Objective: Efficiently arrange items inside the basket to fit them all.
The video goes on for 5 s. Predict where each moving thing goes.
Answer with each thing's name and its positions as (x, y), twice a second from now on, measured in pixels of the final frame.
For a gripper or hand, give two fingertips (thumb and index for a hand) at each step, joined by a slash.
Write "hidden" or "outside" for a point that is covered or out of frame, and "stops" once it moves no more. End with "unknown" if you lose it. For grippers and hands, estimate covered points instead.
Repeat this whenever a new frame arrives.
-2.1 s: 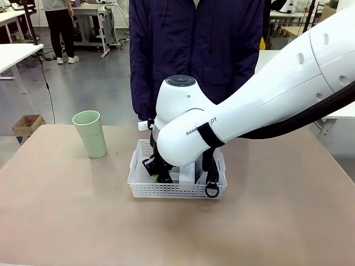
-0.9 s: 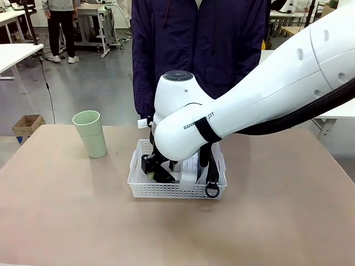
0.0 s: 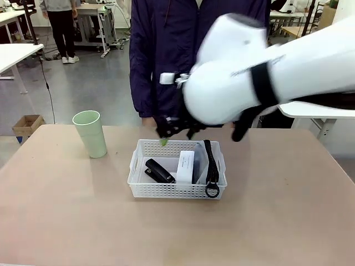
black stapler: (160, 171) (160, 171) (161, 172) (172, 170) (176, 170) stops
hand on the left: (156, 129)/(152, 135) (164, 112)/(163, 117) (156, 154)/(151, 170) (169, 154)/(164, 165) (171, 154)/(166, 166) (151, 126)/(148, 132) (139, 130)/(135, 135) (139, 133)/(135, 140) (146, 132)/(142, 139) (153, 131)/(149, 138) (157, 130)/(154, 137)
hand on the right: (222, 130)/(225, 137) (210, 111)/(208, 117) (158, 168)/(164, 176) (163, 162)/(168, 181) (164, 163)/(170, 181) (193, 122)/(194, 129) (205, 126)/(207, 132) (211, 132)/(213, 138) (215, 132)/(218, 138) (220, 131)/(222, 138) (224, 131)/(227, 138)
robot's left gripper: outside outside outside outside outside outside outside (8, 116)/(25, 124) (52, 116)/(58, 127) (49, 106)/(53, 120) (49, 111)/(52, 114)
robot's right gripper: (185, 140)/(160, 145) (251, 144)/(236, 132) (334, 150)/(334, 118) (340, 156)/(349, 123) stops

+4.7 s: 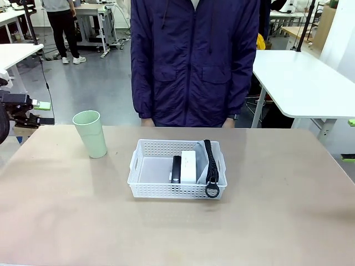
robot's left gripper: (50, 108)/(54, 121) (54, 123)/(55, 118) (64, 140)/(62, 132) (65, 140)/(62, 133) (65, 147)/(68, 132) (70, 156)/(71, 140) (77, 156)/(76, 141) (89, 155)/(88, 141) (95, 158)/(94, 144) (99, 153)/(99, 140) (95, 145)/(97, 132)

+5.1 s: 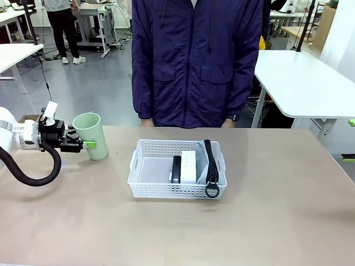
light green cup: (92, 136) (93, 136) (93, 136) (79, 139) (55, 152) (47, 162) (46, 154) (74, 139) (121, 141) (149, 144) (151, 147)
robot's left gripper: (95, 145)/(98, 132) (99, 143)/(101, 130) (99, 142)/(101, 130) (95, 141)/(95, 138) (56, 152)/(61, 146) (53, 162)/(59, 156) (53, 161)/(57, 155) (73, 128)/(68, 125) (152, 145)/(129, 149) (167, 142)/(142, 146) (170, 144)/(144, 148)

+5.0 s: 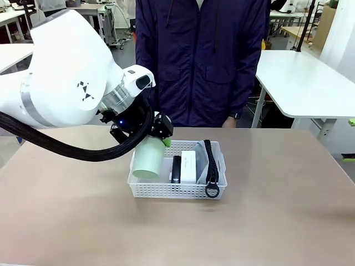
light green cup: (151, 147) (153, 147) (155, 147) (157, 148) (156, 154) (156, 159) (155, 162) (155, 162) (154, 162) stops
robot's left gripper: (170, 144)/(144, 148) (163, 146)/(137, 148) (171, 143)/(147, 147) (171, 150)/(147, 153) (167, 159)/(144, 161) (167, 164)/(145, 165) (168, 166)/(145, 166) (169, 165)/(144, 165) (169, 163)/(144, 163) (159, 144)/(132, 146) (76, 127)/(67, 142)

